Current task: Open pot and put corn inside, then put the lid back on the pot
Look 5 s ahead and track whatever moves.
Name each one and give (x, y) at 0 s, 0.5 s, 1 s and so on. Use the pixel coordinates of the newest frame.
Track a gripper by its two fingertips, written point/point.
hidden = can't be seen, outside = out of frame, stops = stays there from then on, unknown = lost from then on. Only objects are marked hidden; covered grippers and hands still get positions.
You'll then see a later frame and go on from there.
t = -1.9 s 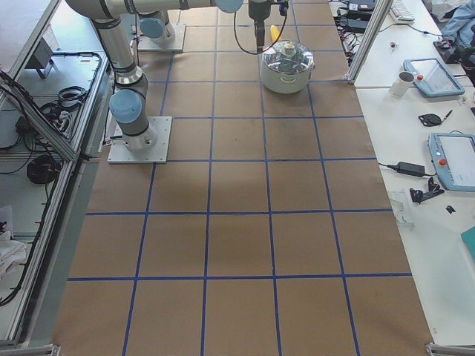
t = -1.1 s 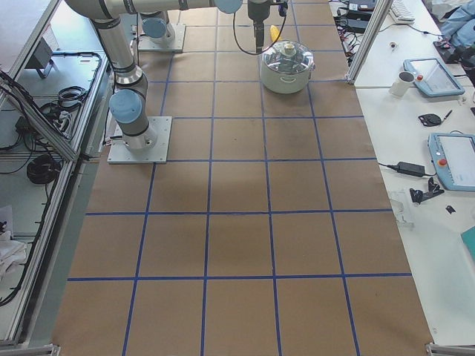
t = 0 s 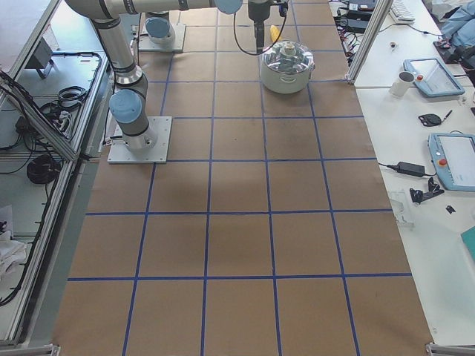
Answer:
glass pot lid: (288, 56) (288, 56) (288, 56) (288, 56) (288, 56) (288, 56) (288, 56) (288, 56) (285, 50) (282, 41) (271, 42)
yellow corn cob: (275, 33) (275, 33) (275, 33) (275, 33) (275, 33) (275, 33) (275, 33) (275, 33) (279, 25) (286, 14) (291, 17)
robot's left gripper: outside/(265, 6) (279, 16)/(267, 20) (283, 24)/(270, 27) (283, 31)/(269, 33) (282, 34)/(268, 35) (281, 36)/(268, 37) (281, 37)/(267, 39) (279, 38)/(269, 39) (278, 32)/(272, 33) (282, 15)/(276, 16) (290, 12)/(285, 15)
robot's right gripper: (259, 41)/(260, 55) (260, 41)/(262, 55) (279, 40)/(283, 54) (288, 43)/(290, 57) (290, 44)/(291, 57) (290, 44)/(292, 57) (288, 45)/(290, 57) (288, 49)/(289, 56) (288, 43)/(290, 50) (284, 31)/(285, 38) (268, 32)/(270, 39)

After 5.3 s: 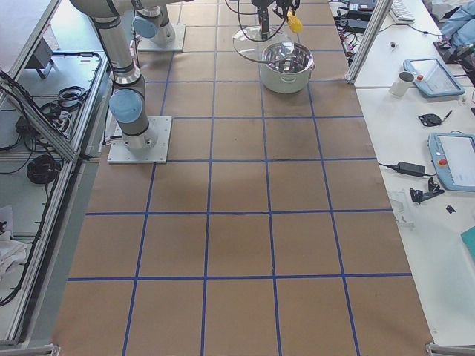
glass pot lid: (262, 44) (262, 44) (262, 45) (263, 45) (269, 44) (275, 44) (279, 48) (284, 52) (288, 55) stops
yellow corn cob: (295, 22) (293, 36) (292, 50) (290, 63) (288, 65) stops
robot's left gripper: (294, 22)/(288, 25) (294, 44)/(288, 47) (293, 54)/(287, 57) (295, 50)/(283, 57) (293, 23)/(278, 31) outside/(276, 6) outside outside outside stops
robot's right gripper: (263, 33)/(265, 40) (263, 34)/(265, 41) (263, 35)/(266, 42) (263, 35)/(266, 42) (264, 35)/(266, 42) (276, 31)/(278, 39) (287, 31)/(288, 38) (287, 40)/(288, 47) (289, 47)/(289, 53) stops

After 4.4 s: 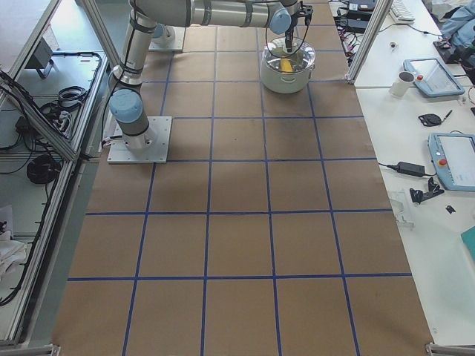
robot's right gripper: (291, 47)/(290, 54) (290, 47)/(289, 54) (290, 46)/(290, 53) (290, 48)/(289, 54) (289, 48)/(289, 55) (290, 49)/(290, 56) (289, 50)/(289, 56) (289, 47)/(289, 57) (288, 38)/(287, 51) (276, 37)/(274, 51) (255, 37)/(254, 51)

